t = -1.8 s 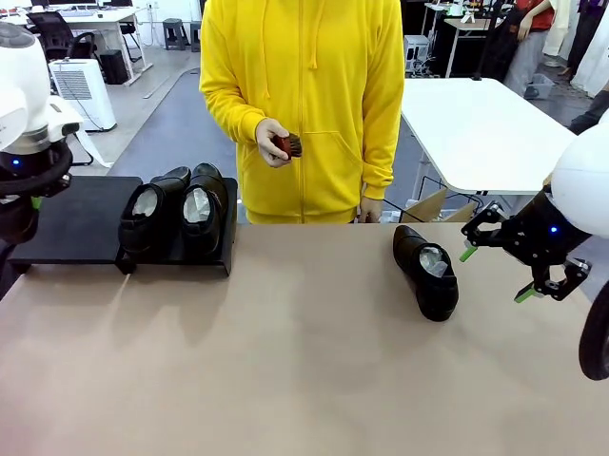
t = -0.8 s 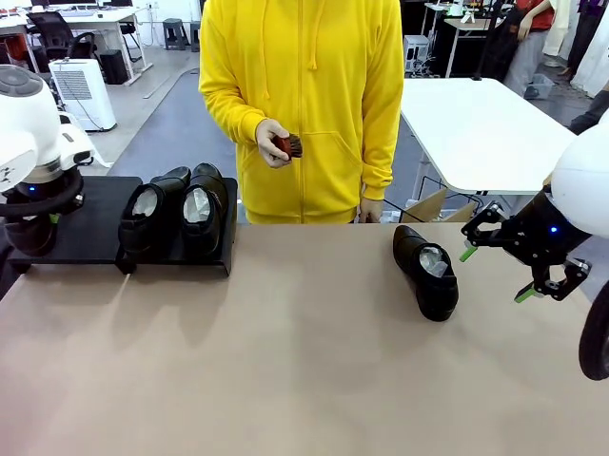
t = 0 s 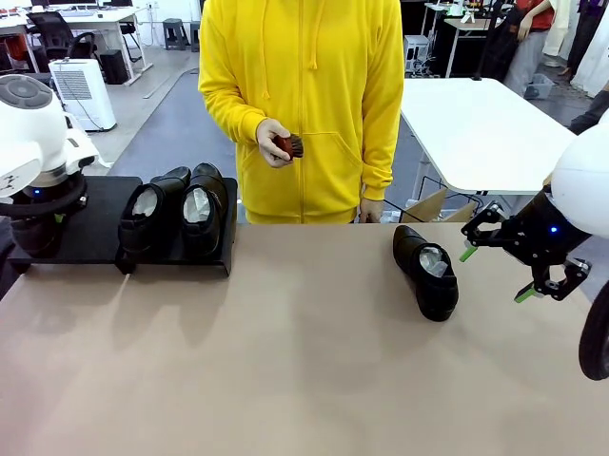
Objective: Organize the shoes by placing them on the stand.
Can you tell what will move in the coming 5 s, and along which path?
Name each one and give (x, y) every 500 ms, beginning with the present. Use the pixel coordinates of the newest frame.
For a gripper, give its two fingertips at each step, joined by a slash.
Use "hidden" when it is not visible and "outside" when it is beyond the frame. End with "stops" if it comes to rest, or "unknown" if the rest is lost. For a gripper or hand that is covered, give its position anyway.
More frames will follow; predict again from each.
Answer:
robot's left gripper: (57, 218)/(50, 216) (60, 208)/(35, 204) (50, 199)/(23, 195) (57, 204)/(32, 201) (76, 164)/(50, 161) (114, 222)/(85, 223) (103, 265)/(72, 270) stops
robot's right gripper: (515, 297)/(466, 259) (515, 297)/(466, 259) (515, 297)/(466, 259) (515, 297)/(466, 259) (515, 298)/(466, 259) (513, 293)/(462, 256) (480, 248)/(425, 231) (449, 264)/(401, 256) (432, 268)/(387, 262) (427, 273)/(385, 275) (416, 279)/(395, 281)

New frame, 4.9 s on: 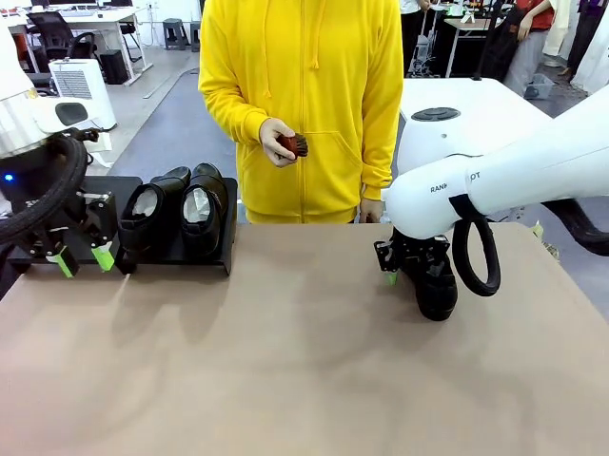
black leather shoe: (426, 273) (406, 289) (386, 306) (365, 322) (324, 350) (312, 348) stops
robot's left gripper: (107, 266)/(76, 271) (107, 266)/(76, 271) (107, 266)/(76, 271) (107, 266)/(76, 271) (107, 266)/(76, 271) (107, 266)/(76, 271) (107, 266)/(75, 271) (107, 266)/(75, 271) (107, 266)/(75, 272) (107, 266)/(75, 272) (182, 340)/(148, 340)
robot's right gripper: (417, 279)/(392, 281) (413, 278)/(409, 278) (412, 267)/(409, 267) (349, 311)/(346, 311) (293, 356)/(290, 356) (303, 356)/(290, 355) (312, 338)/(273, 328) (343, 333)/(286, 315) (331, 338)/(275, 321) (331, 338)/(275, 321) (409, 314)/(356, 294)

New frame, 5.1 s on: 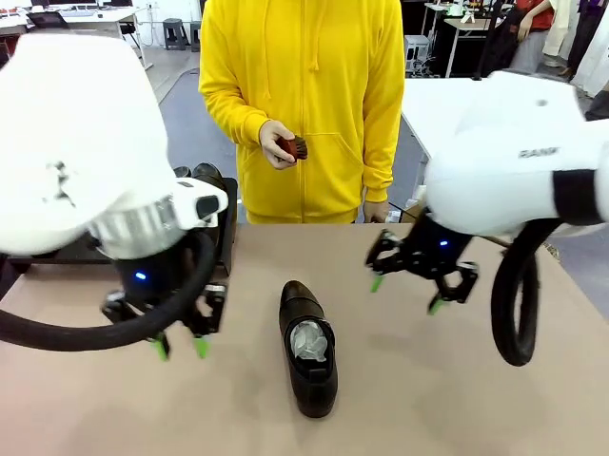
black leather shoe: (308, 349) (308, 349) (308, 349) (308, 349) (308, 349) (304, 342) (300, 335) (296, 329) (238, 259) (207, 224) (143, 194)
robot's left gripper: (202, 351)/(168, 353) (265, 342)/(234, 352) (300, 343)/(270, 346) (305, 360)/(277, 360) (305, 358)/(277, 360) (298, 358)/(283, 360) (294, 360)/(291, 360) (276, 333)/(273, 333) (187, 231)/(184, 231) (184, 228)/(182, 227) (133, 195)/(130, 195)
robot's right gripper: (428, 311)/(376, 289) (456, 316)/(409, 283) (453, 316)/(404, 285) stops

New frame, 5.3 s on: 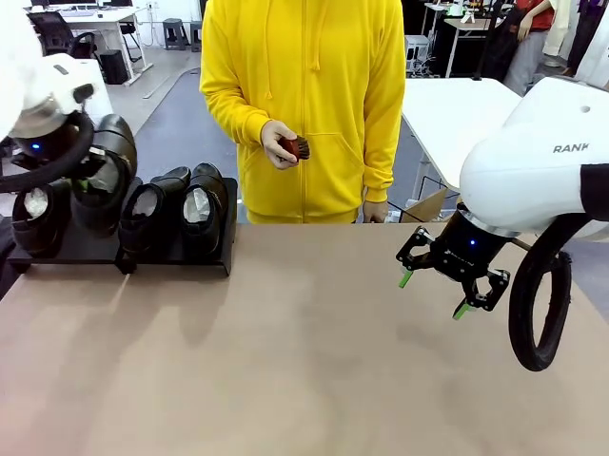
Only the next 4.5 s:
black leather shoe: (105, 176) (72, 166) (87, 184) (94, 193) (98, 200) (94, 205) stops
robot's left gripper: (83, 184)/(81, 184) (48, 174)/(46, 174) (64, 193)/(62, 193) (70, 199)/(68, 198) (80, 210)/(78, 210) (74, 212)/(71, 211) (79, 202)/(54, 199) (75, 184)/(47, 181) stops

